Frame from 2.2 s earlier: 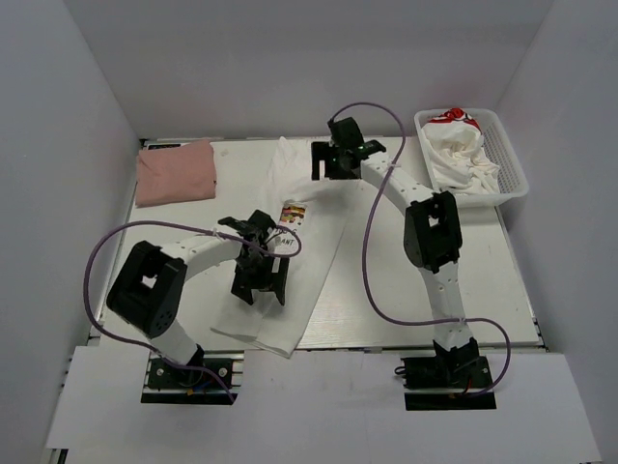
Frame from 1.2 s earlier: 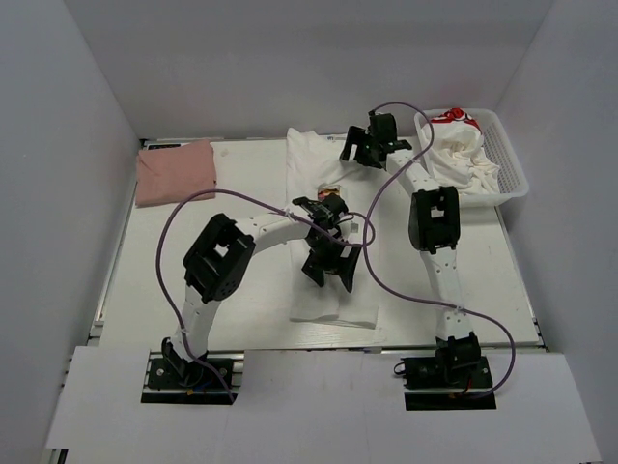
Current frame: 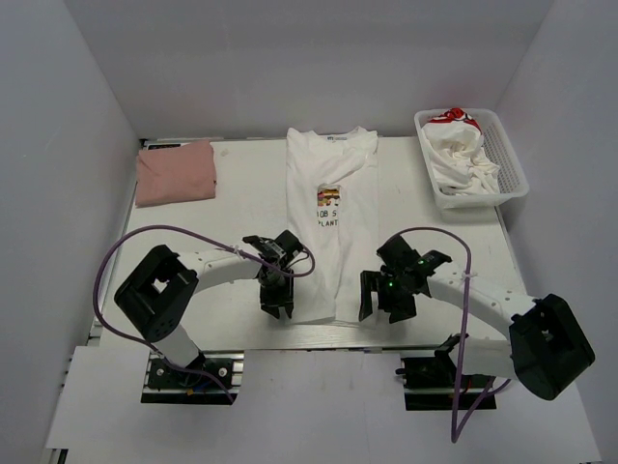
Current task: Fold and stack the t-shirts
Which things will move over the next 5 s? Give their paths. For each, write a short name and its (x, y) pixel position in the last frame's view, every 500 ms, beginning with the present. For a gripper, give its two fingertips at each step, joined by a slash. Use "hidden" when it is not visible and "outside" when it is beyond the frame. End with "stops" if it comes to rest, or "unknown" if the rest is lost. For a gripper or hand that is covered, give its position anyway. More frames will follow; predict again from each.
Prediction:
white printed t-shirt: (333, 227) (333, 227) (332, 227) (332, 213) (332, 200) (331, 194) (331, 191) (331, 191) (331, 191) (331, 191) (331, 211)
robot's left gripper: (279, 316)/(291, 315) (282, 321)/(289, 320) (286, 322)/(286, 322) (301, 270)/(301, 270) (292, 208)/(292, 208) (288, 194)/(288, 194) (292, 186)/(292, 186) (263, 206)/(291, 200) (278, 241)/(289, 238) (288, 242)/(288, 242) (284, 256)/(284, 256)
robot's right gripper: (360, 318)/(388, 320) (367, 319)/(378, 320) (371, 321)/(371, 321) (364, 265)/(364, 265) (366, 217)/(366, 217) (364, 199)/(364, 199) (366, 192)/(366, 192) (358, 189)/(385, 195) (361, 245)/(385, 252) (368, 246)/(370, 247) (373, 254)/(373, 254)

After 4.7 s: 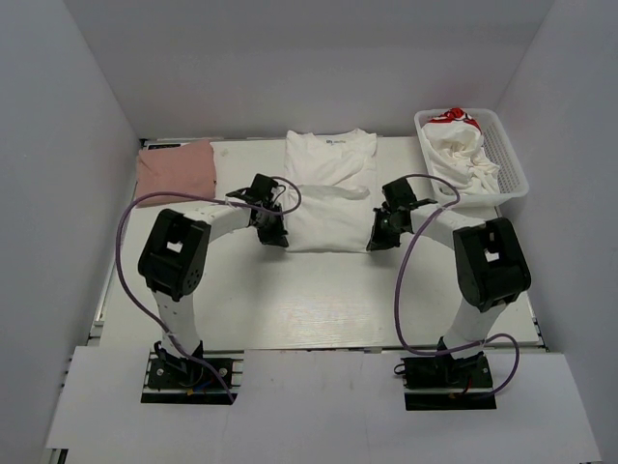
white printed t-shirt: (331, 191) (330, 223) (339, 231) (352, 250) (352, 257) (352, 255) (351, 237) (351, 221) (351, 207) (351, 201) (351, 201)
robot's left gripper: (287, 245)/(287, 245) (288, 248)/(288, 248) (289, 233)/(296, 233) (296, 293)/(318, 293) (286, 328)/(310, 330) (306, 327)/(306, 327) (322, 272)/(322, 272) (303, 212)/(303, 212) (305, 181)/(305, 181) (310, 171)/(310, 171) (309, 176)/(311, 176)
robot's right gripper: (369, 248)/(369, 248) (374, 247)/(374, 247) (374, 229)/(374, 229) (393, 316)/(393, 316) (395, 324)/(395, 324) (393, 317)/(393, 317) (394, 259)/(394, 259) (399, 214)/(399, 214) (396, 183)/(396, 183) (393, 168)/(393, 168) (387, 172)/(387, 172)

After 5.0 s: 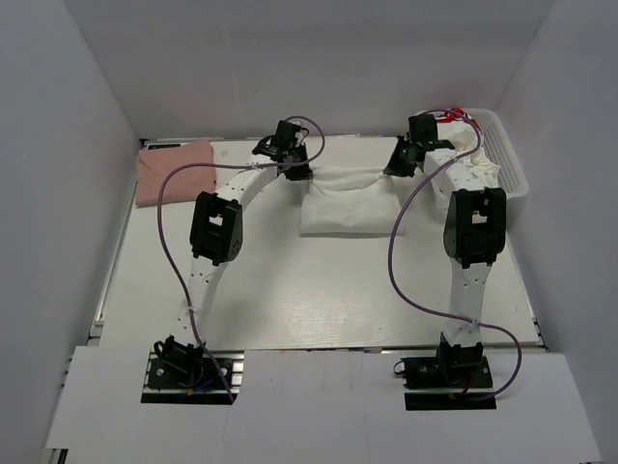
white printed t-shirt: (351, 201) (352, 201) (352, 204) (353, 205) (354, 205) (354, 206) (323, 210) (236, 176) (212, 161) (197, 151) (191, 165)
robot's left gripper: (309, 177)/(312, 176) (301, 170)/(326, 164) (319, 212)/(342, 206) (315, 214)/(338, 209) (301, 203)/(327, 199) (309, 206)/(318, 205) (290, 197)/(290, 197) (218, 148)/(218, 148) (188, 133)/(188, 133) (168, 126)/(168, 127) (137, 145)/(165, 145)
robot's right gripper: (386, 171)/(387, 171) (376, 160)/(399, 171) (355, 211)/(371, 225) (364, 214)/(381, 228) (371, 195)/(391, 201) (376, 196)/(397, 202) (384, 197)/(408, 202) (387, 200)/(412, 205) (386, 201)/(411, 207) (386, 199)/(410, 205) (386, 192)/(410, 200)

